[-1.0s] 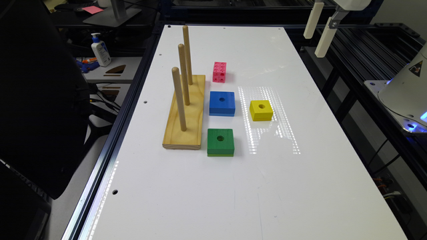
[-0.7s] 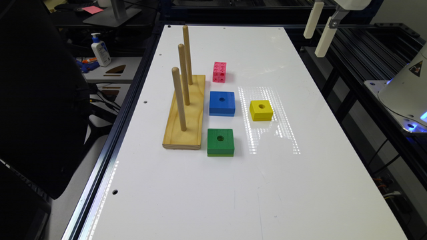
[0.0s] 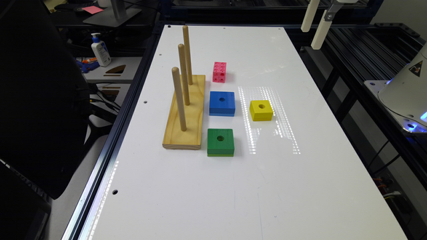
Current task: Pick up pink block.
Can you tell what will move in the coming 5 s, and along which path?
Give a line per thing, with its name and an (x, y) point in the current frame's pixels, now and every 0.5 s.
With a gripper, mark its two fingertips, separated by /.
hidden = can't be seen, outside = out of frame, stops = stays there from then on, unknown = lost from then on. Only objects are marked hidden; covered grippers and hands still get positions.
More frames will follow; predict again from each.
white robot gripper: (316, 48)/(305, 31) (310, 41)/(300, 25) (294, 41)/(287, 25) (284, 37)/(277, 22) (276, 36)/(270, 21) (271, 33)/(266, 19) (260, 33)/(256, 19) (250, 33)/(247, 19) (241, 34)/(238, 19) (234, 34)/(232, 19) (230, 34)/(228, 19)

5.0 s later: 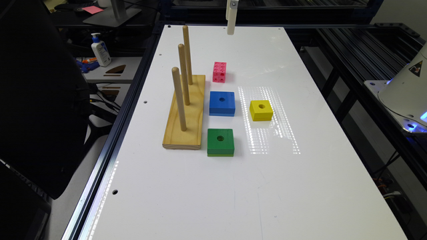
pink block: (220, 72) (220, 72) (220, 72) (220, 72) (220, 72) (220, 72) (220, 72) (220, 72) (220, 71) (220, 71) (220, 60)
white robot gripper: (230, 34)/(228, 19) (230, 35)/(228, 20) (229, 47)/(228, 31) (227, 56)/(225, 41) (218, 59)/(217, 43) (218, 65)/(217, 48) (217, 72)/(217, 55) (216, 79)/(216, 63) (216, 83)/(216, 69) (216, 83)/(216, 70) (215, 72)/(216, 59)

